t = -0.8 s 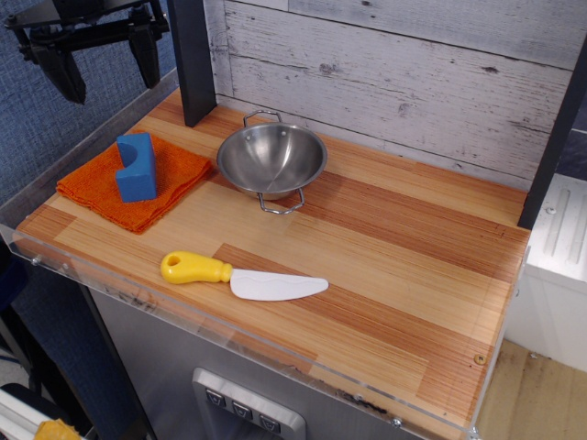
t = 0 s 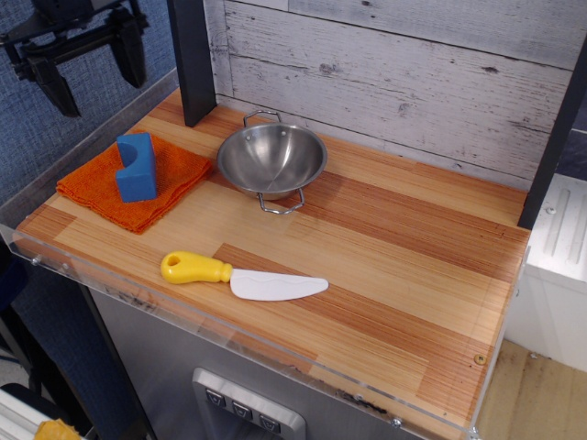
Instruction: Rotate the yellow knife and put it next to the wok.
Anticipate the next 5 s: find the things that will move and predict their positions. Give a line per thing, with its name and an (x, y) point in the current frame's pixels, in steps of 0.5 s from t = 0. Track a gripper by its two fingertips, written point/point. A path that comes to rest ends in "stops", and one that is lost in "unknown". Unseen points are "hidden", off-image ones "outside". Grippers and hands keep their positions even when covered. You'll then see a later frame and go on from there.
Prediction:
yellow-handled toy knife: (243, 278) (243, 278) (243, 278) (243, 278) (244, 277) (234, 262) (216, 237) (197, 202) (228, 137) (306, 131) (358, 167)
black robot gripper: (74, 116)/(138, 87) (83, 154)/(126, 115) (138, 218)/(179, 174) (168, 270)/(210, 225) (173, 294)/(212, 250) (162, 277)/(198, 236) (142, 249)/(175, 212) (119, 211)/(152, 179) (148, 139)/(187, 109) (228, 122)/(270, 94) (289, 152)/(330, 130)

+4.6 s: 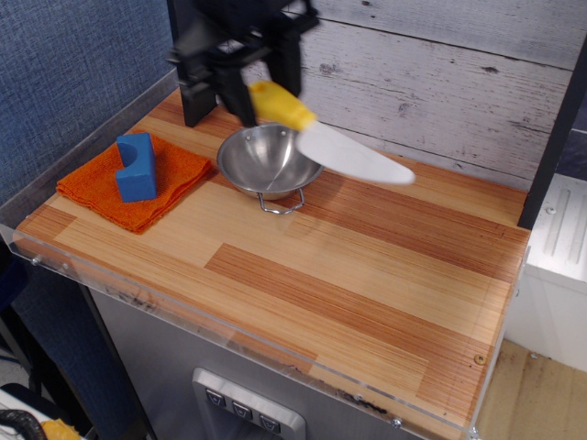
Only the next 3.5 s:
yellow-handled toy knife: (327, 137) (366, 174) (406, 211) (421, 230) (424, 231) (422, 233) (418, 234) (415, 236)
black robot gripper: (249, 126)/(291, 99) (299, 158)/(340, 137) (348, 191)/(389, 175) (366, 208)/(409, 194) (359, 211)/(412, 194) (343, 182)/(404, 159) (322, 131)/(389, 99) (305, 90)/(377, 51)

